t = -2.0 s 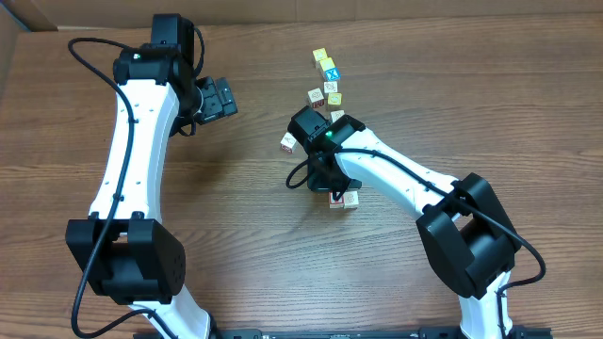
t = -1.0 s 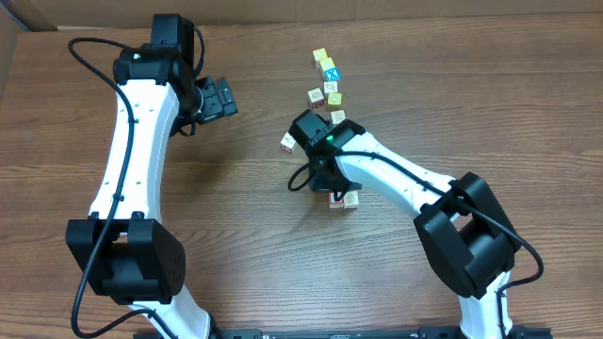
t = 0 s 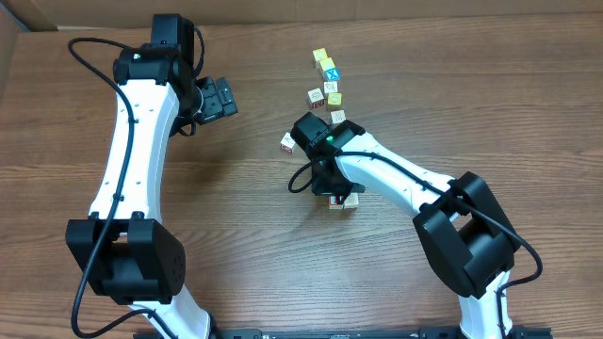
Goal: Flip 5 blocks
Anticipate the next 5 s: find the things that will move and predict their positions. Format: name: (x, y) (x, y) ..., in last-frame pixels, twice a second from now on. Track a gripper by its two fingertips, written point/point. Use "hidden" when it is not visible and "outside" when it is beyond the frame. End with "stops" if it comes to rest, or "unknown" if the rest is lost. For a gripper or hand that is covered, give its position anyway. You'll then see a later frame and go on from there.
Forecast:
robot's left gripper: (181, 125)/(226, 107) (181, 125)/(227, 107) (181, 125)/(226, 107) (181, 125)/(226, 107) (181, 125)/(226, 107) (181, 125)/(226, 107) (186, 113)/(230, 94) (242, 128)/(285, 112) (304, 129)/(304, 129) (285, 96)/(301, 94) (276, 130)/(309, 132)
robot's right gripper: (338, 188)/(338, 188) (325, 187)/(325, 187) (319, 201)/(320, 201) (326, 201)/(327, 201) (325, 201)/(327, 201) (340, 154)/(380, 156) (394, 116)/(435, 131) (399, 105)/(439, 120) stops

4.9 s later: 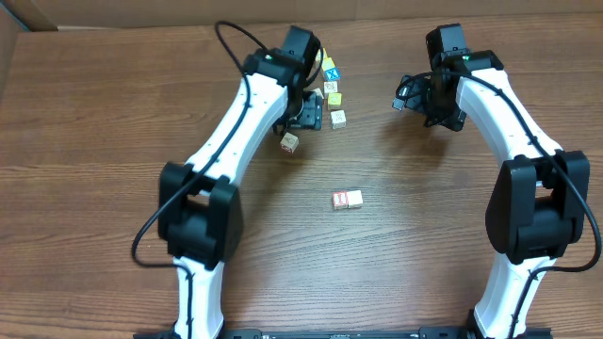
block with red Q face: (289, 143) (289, 143) (288, 143) (286, 145) (281, 161) (268, 183) stops
robot's left gripper: (276, 123)/(311, 123) (283, 142)/(299, 145) (279, 140)/(294, 142) (282, 126)/(290, 127) (280, 155)/(309, 157) (277, 146)/(279, 146) (265, 166)/(265, 166) (254, 180)/(280, 173) (255, 189)/(274, 184) (261, 181)/(278, 177) (266, 187)/(277, 184)

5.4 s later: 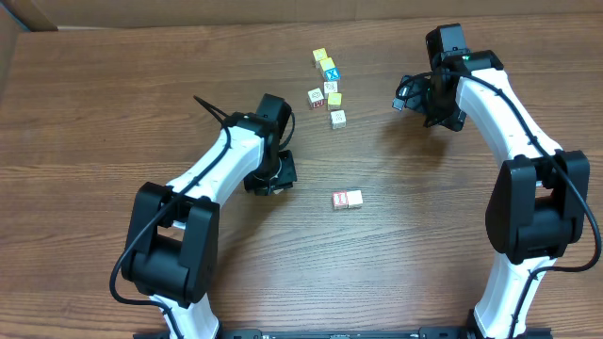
block with red Q face: (276, 186) (278, 186) (279, 186) (280, 186) (280, 186) (282, 186) (285, 186) (289, 185) (292, 185) (294, 185) (297, 189)
robot's left gripper: (273, 189)/(285, 186) (272, 189)/(287, 186) (269, 187)/(287, 183) (258, 186)/(299, 178) (266, 182)/(285, 179) (271, 177)/(284, 175) (277, 182)/(293, 179) (281, 181)/(294, 179) (284, 183)/(298, 183) (285, 181)/(297, 181) (290, 190)/(298, 189)

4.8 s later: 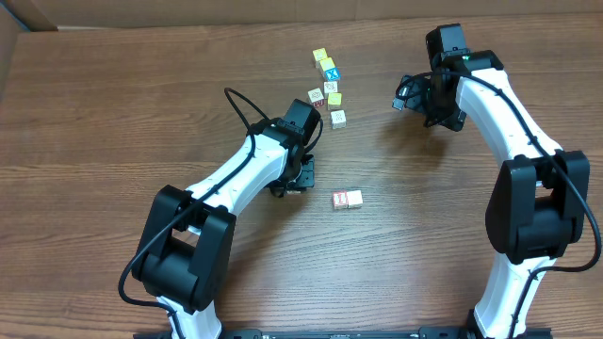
block with red Q face: (294, 186) (301, 194) (307, 201) (314, 201) (321, 201) stops
robot's left gripper: (288, 184)/(297, 184) (295, 198)/(301, 197) (302, 200)/(309, 199) (311, 200)/(319, 199) (306, 201)/(325, 199) (307, 184)/(309, 184) (303, 202)/(303, 202) (310, 194)/(311, 194) (312, 195)/(313, 195) (316, 180)/(316, 180) (325, 184)/(326, 184)

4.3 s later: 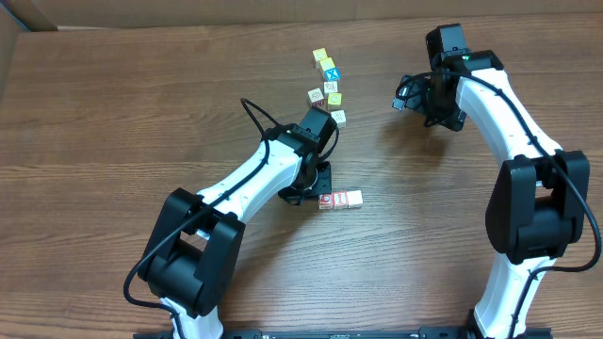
robot's left gripper: (312, 196)/(312, 196) (324, 175)/(324, 175) (322, 189)/(322, 189) (323, 191)/(323, 191) (308, 189)/(308, 189) (308, 202)/(308, 202) (313, 201)/(314, 201) (316, 198)/(316, 198) (292, 176)/(292, 176) (213, 164)/(254, 144) (211, 164)/(252, 143)

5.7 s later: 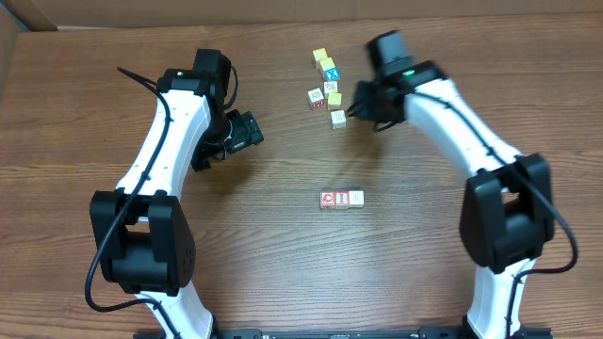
cream picture block: (338, 119) (338, 119) (338, 119) (338, 119) hidden hidden hidden hidden hidden hidden (378, 209)
robot's right gripper: (355, 109)/(366, 111) (327, 106)/(358, 107) (334, 124)/(351, 123) (325, 106)/(352, 105) (335, 113)/(356, 112) (337, 116)/(354, 115) (343, 119)/(353, 118) (376, 119)/(388, 119) (391, 146)/(404, 148) (381, 190)/(392, 192) (373, 203)/(385, 206)

